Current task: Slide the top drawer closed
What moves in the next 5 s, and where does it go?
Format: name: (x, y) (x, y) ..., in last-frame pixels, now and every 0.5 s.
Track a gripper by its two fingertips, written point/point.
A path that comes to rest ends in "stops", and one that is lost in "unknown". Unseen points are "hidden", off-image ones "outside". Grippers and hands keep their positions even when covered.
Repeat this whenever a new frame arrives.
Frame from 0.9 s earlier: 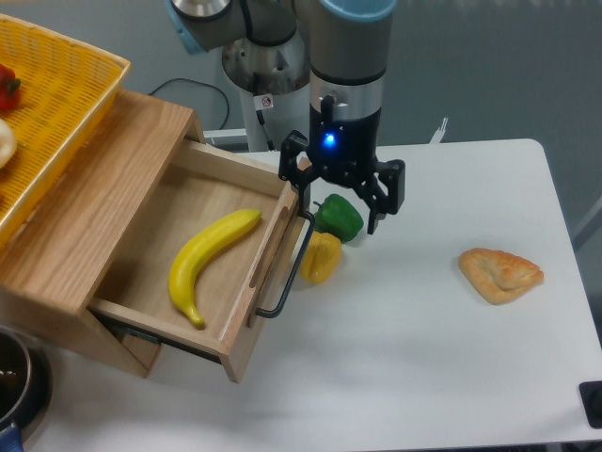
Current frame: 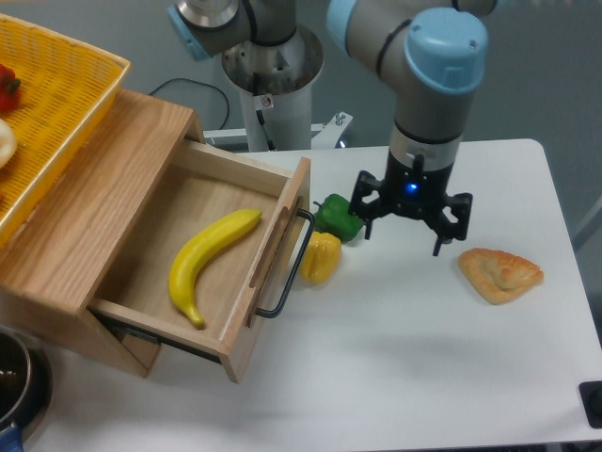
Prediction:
wooden top drawer with black handle: (205, 256) (205, 256) (205, 256) (205, 256) (205, 256) (189, 250) (163, 241) (137, 233) (114, 224) (98, 219) (85, 215)
yellow banana: (207, 260) (207, 260) (207, 260) (207, 260) (207, 260) (192, 255) (168, 247) (145, 239) (126, 233) hidden hidden
gripper: (436, 250)/(374, 236) (438, 260)/(377, 248) (372, 277)/(362, 274) (336, 282)/(333, 281) (310, 281)/(307, 280) (286, 277)/(282, 275) (259, 273)/(255, 271) (225, 273)/(220, 271) (202, 273)/(197, 270) (183, 276)/(178, 274) (168, 275)/(163, 273)

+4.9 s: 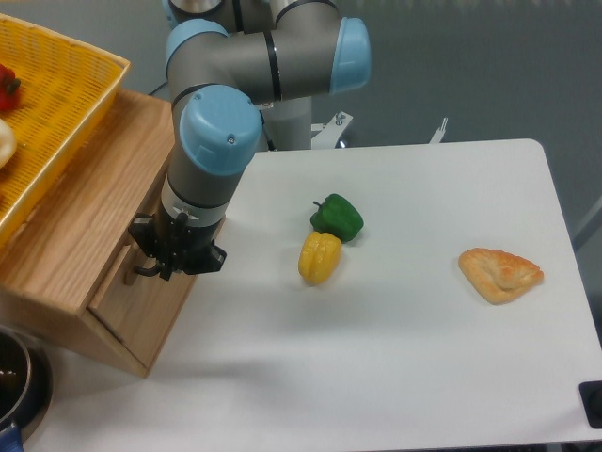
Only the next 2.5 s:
gripper: (168, 275)/(163, 273) (164, 274)/(157, 271) (219, 293)/(202, 287) (366, 304)/(309, 285) (461, 311)/(412, 278) (517, 316)/(473, 281)

